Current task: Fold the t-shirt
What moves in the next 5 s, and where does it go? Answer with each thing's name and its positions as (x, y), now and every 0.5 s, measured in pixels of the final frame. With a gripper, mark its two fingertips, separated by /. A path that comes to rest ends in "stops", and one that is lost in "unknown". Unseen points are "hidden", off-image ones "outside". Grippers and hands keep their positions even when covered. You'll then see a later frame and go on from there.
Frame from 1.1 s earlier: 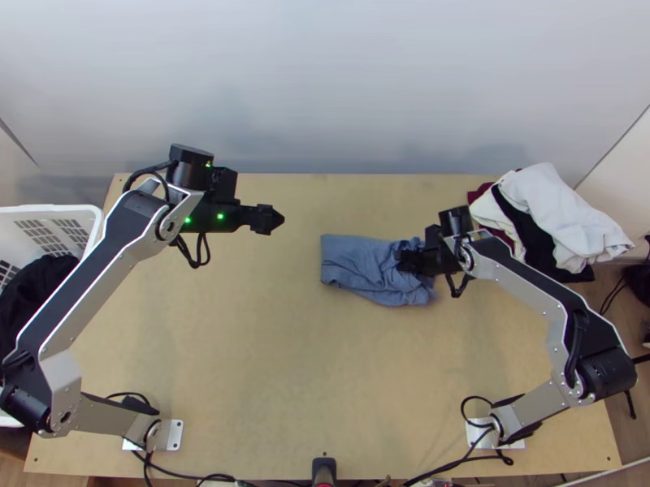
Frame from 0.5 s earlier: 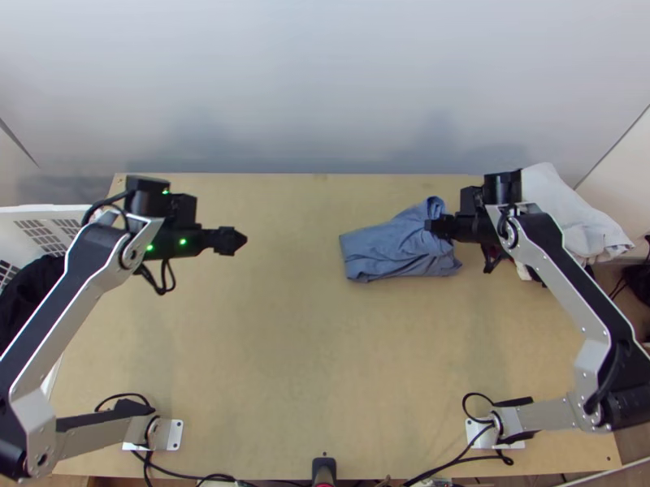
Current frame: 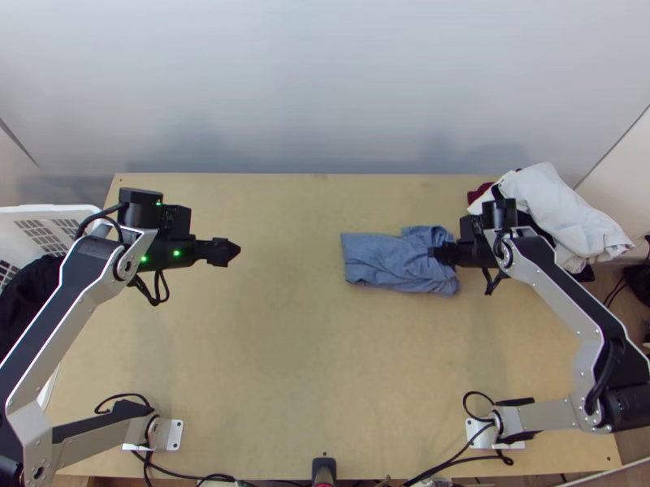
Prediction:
blue t-shirt: (400, 261) (403, 265) (403, 265) (404, 262) (410, 247) (495, 164) (569, 150) (584, 197) (579, 209) (581, 213) (582, 216)
robot's left gripper: (214, 248)/(244, 252) (210, 250)/(240, 254) (204, 256)/(234, 260) (192, 258)/(222, 262) (181, 257)/(212, 260) (178, 270)/(209, 272) (178, 281)/(208, 283) (178, 286)/(209, 288) (178, 289)/(209, 291) (176, 292)/(206, 293) (155, 289)/(187, 290)
robot's right gripper: (435, 253)/(437, 253) (448, 264)/(477, 268) (448, 283)/(479, 288) (428, 281)/(456, 291) (431, 241)/(434, 242) (518, 132)/(522, 134) (611, 119)/(615, 123) (602, 205)/(606, 208) (579, 231)/(583, 234) (560, 230)/(592, 251) (526, 265)/(572, 272)

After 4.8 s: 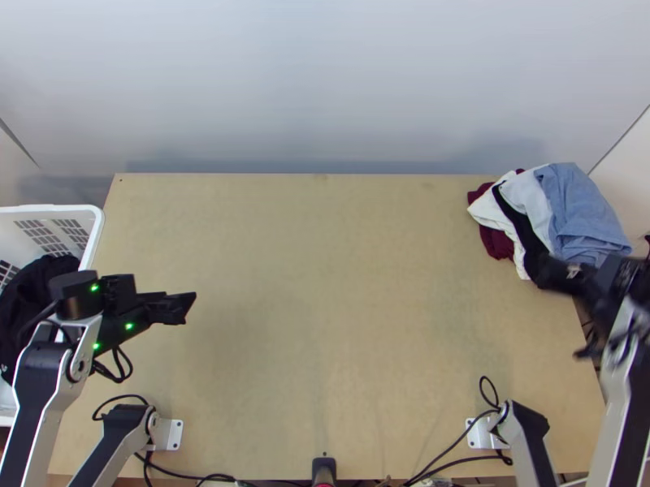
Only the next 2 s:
robot's left gripper: (169, 294)/(200, 296) (132, 276)/(166, 275) (126, 270)/(164, 273) (142, 290)/(178, 294) (141, 292)/(177, 296)
robot's right gripper: (544, 249)/(585, 262) (509, 267)/(555, 268) (478, 278)/(521, 272) (472, 292)/(513, 286) (502, 289)/(544, 294)

